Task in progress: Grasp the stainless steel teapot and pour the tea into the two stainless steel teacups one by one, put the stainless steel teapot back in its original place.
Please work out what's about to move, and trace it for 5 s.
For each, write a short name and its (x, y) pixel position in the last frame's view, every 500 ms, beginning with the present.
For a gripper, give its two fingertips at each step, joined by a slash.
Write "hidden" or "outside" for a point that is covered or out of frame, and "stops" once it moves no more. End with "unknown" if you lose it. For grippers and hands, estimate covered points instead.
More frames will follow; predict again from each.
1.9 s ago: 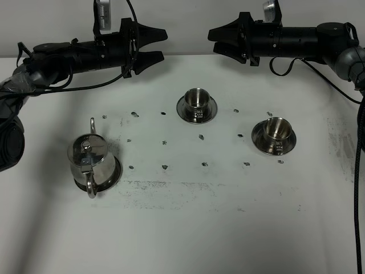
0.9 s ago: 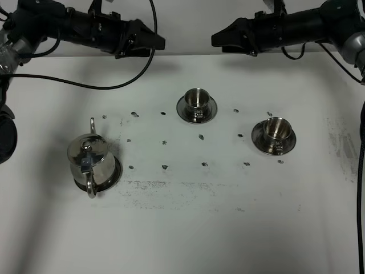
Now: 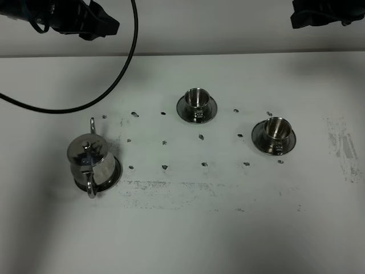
left gripper: (117, 26)/(104, 33) (99, 35)/(89, 50) (90, 30)/(83, 49) (90, 30)/(83, 49) (91, 31)/(83, 49) (94, 35)/(85, 53) (102, 47)/(92, 64) (100, 56)/(92, 73) (96, 74)/(87, 94) (112, 89)/(104, 110) (111, 110)/(101, 133)
right gripper: (291, 22)/(309, 22) (330, 60)/(345, 69) (359, 116)/(364, 124) outside outside outside outside outside outside outside outside

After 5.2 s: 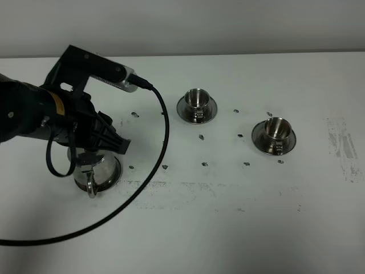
left gripper: (110, 120)/(100, 144) (128, 179)/(114, 199) (117, 183)/(102, 201) (99, 180)/(85, 198) (83, 177)/(68, 196) (70, 168)/(53, 189) (59, 158)/(39, 181) (54, 151)/(32, 176) (68, 157)/(47, 181) (71, 161)/(54, 181) (68, 169)/(59, 182)

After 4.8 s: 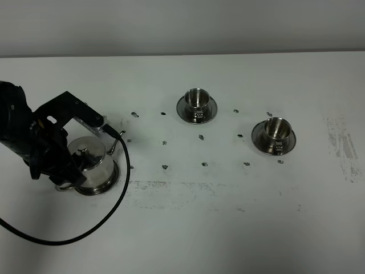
stainless steel teapot: (91, 164) (91, 164) (94, 160) (93, 153) (98, 135) (158, 108) (205, 94) (216, 97) (219, 102) (222, 105) (230, 108)
left gripper: (70, 166)/(58, 182) (67, 173)/(62, 182) (69, 172)/(65, 179) (66, 165)/(62, 172) (72, 146)/(68, 153) (131, 113)/(129, 120) (180, 96)/(177, 103) (191, 94)/(189, 101) (193, 96)/(192, 103) (198, 100)/(196, 107) (207, 102)/(205, 109)

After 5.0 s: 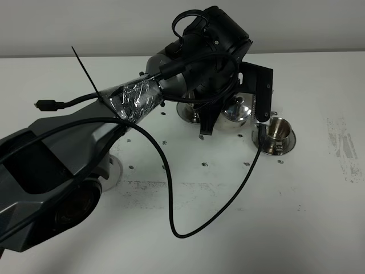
stainless steel teapot: (231, 108) (228, 109) (229, 104) (234, 106) (237, 101) (240, 100) (243, 102) (244, 105) (244, 103) (245, 100) (247, 99)
left gripper: (208, 102)/(206, 109) (206, 99)/(204, 106) (208, 94)/(205, 101) (213, 96)/(211, 103) (215, 90)/(213, 97) (219, 87)/(217, 94) (222, 87)/(219, 94) (223, 88)/(220, 95) (224, 85)/(221, 92) (225, 81)/(222, 87) (227, 78)/(223, 84)

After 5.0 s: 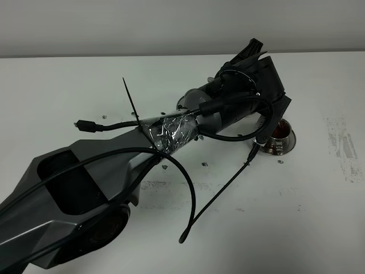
stainless steel teapot: (247, 99) (247, 98) (247, 99) (245, 105) (243, 112) (241, 120) (240, 134) (236, 140) (216, 124) (173, 83) (162, 69)
left gripper: (227, 78)/(223, 84) (227, 77)/(223, 82) (227, 78)/(223, 84) (225, 89)/(221, 95) (222, 105)/(219, 111) (218, 121)/(216, 128) (217, 139)/(215, 146) (214, 147)/(212, 154) (194, 131)/(192, 138) (151, 88)/(149, 95) (141, 69)/(139, 76)

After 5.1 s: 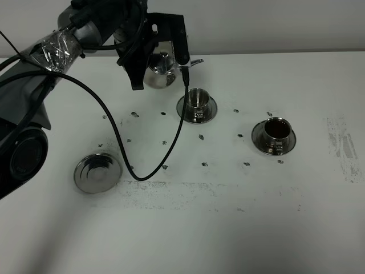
stainless steel teapot: (160, 66) (152, 76) (155, 76) (157, 75) (158, 74) (160, 75) (162, 72) (161, 69) (163, 67) (168, 67) (168, 66)
left gripper: (139, 65)/(137, 72) (131, 71)/(129, 78) (133, 69)/(132, 76) (136, 67)/(135, 74) (138, 65)/(136, 72) (140, 64)/(137, 71) (142, 61)/(140, 67) (142, 56)/(140, 63) (144, 53)/(142, 59) (149, 52)/(147, 58) (149, 50)/(147, 56)

